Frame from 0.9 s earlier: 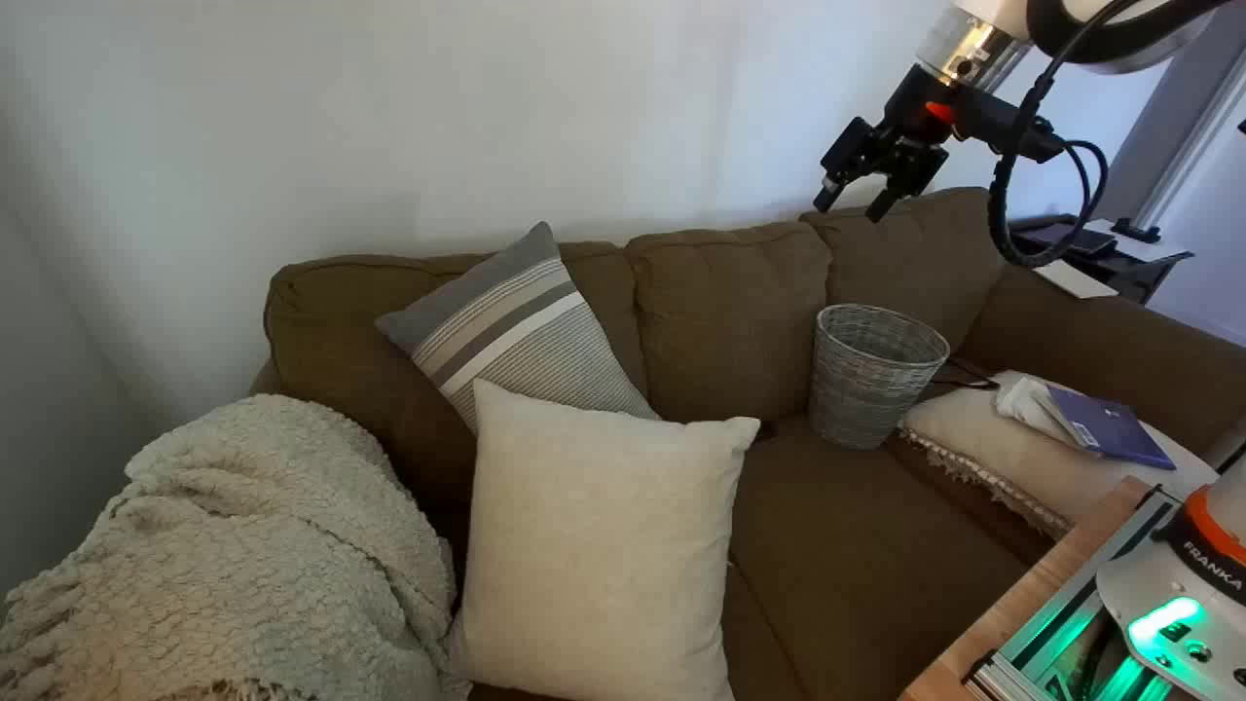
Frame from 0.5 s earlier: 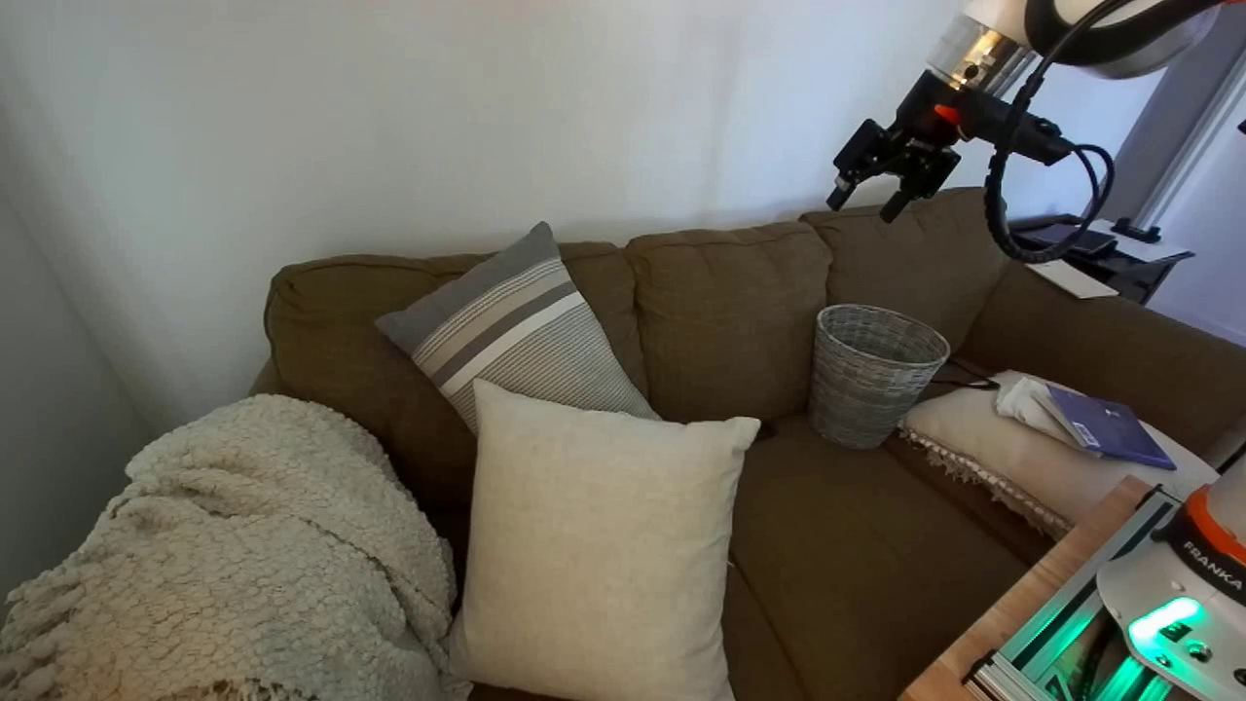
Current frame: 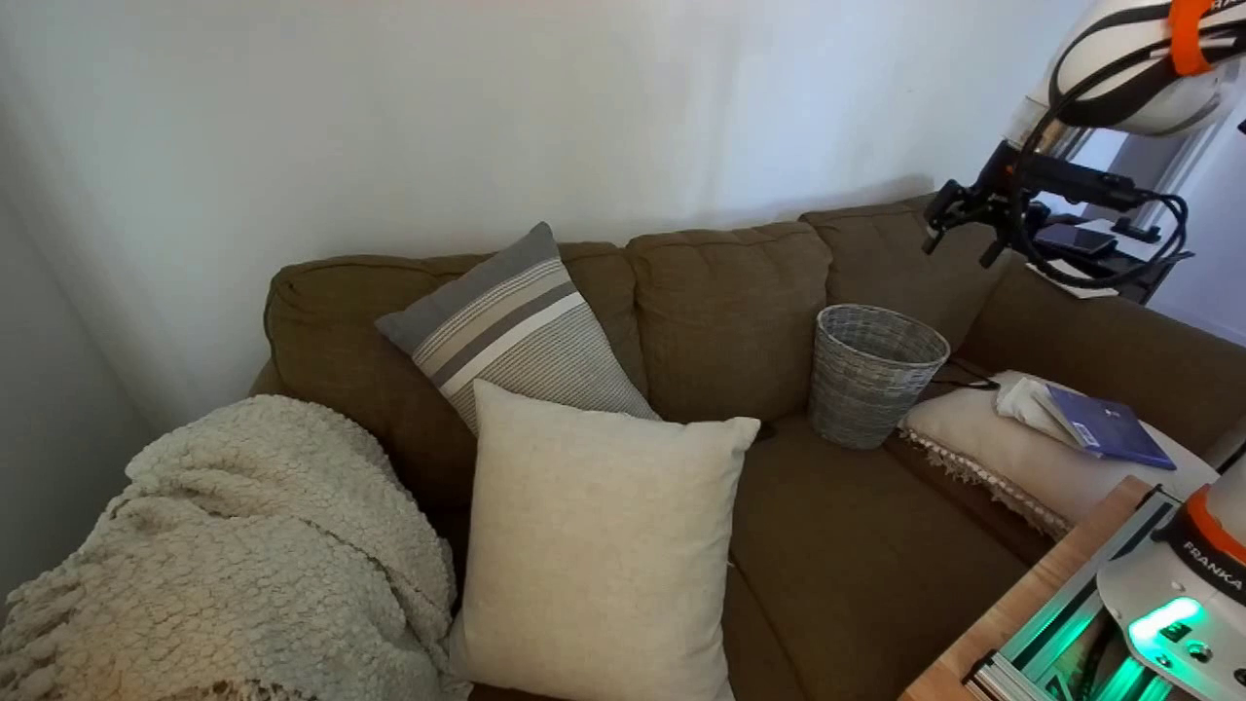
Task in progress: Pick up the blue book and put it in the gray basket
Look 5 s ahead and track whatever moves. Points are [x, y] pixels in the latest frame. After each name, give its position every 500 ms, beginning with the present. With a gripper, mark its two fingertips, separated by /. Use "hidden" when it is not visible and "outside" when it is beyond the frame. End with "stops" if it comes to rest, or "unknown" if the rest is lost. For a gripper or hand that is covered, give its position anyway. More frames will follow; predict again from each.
blue book: [1108, 426] [1108, 426] [1108, 426] [1108, 426] [1108, 426] [1108, 426] [1108, 426] [1109, 427] [1113, 429] [1115, 420] [1104, 363]
gripper: [980, 264]/[927, 253] [1095, 349]/[1034, 353] [1113, 351]/[1052, 359] [1127, 343]/[1062, 352] [1117, 390]/[1060, 408] [1110, 409]/[1059, 429] [1075, 426]/[1024, 442] [1102, 431]/[1050, 448] [1108, 426]/[1077, 439] [1100, 431]/[1095, 433] [1121, 376]/[1116, 379]

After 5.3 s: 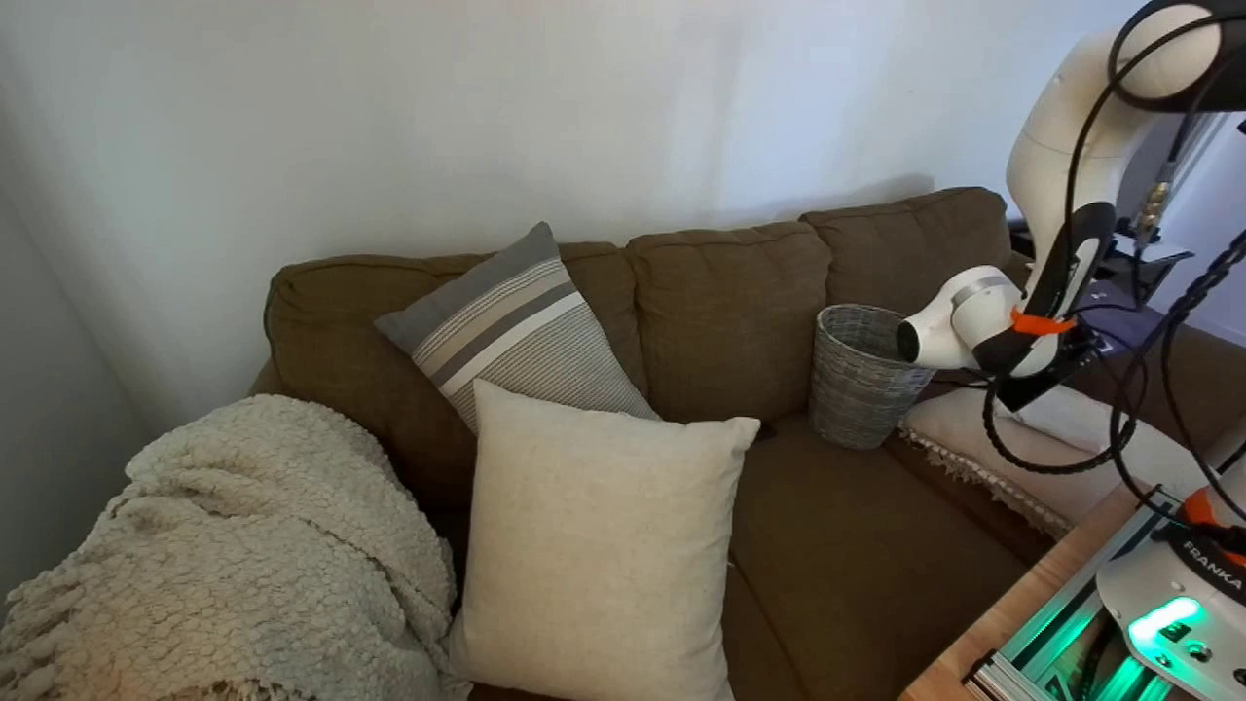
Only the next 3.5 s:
blue book: [1096, 317] hidden hidden [967, 243] [892, 271] [874, 306] hidden hidden
gripper: [1096, 339]/[1091, 342] [1074, 284]/[1068, 287] [1041, 250]/[1035, 252] [1004, 268]/[998, 270] [931, 291]/[926, 292] [906, 318]/[902, 317] [898, 365]/[891, 362] [926, 325]/[895, 318]

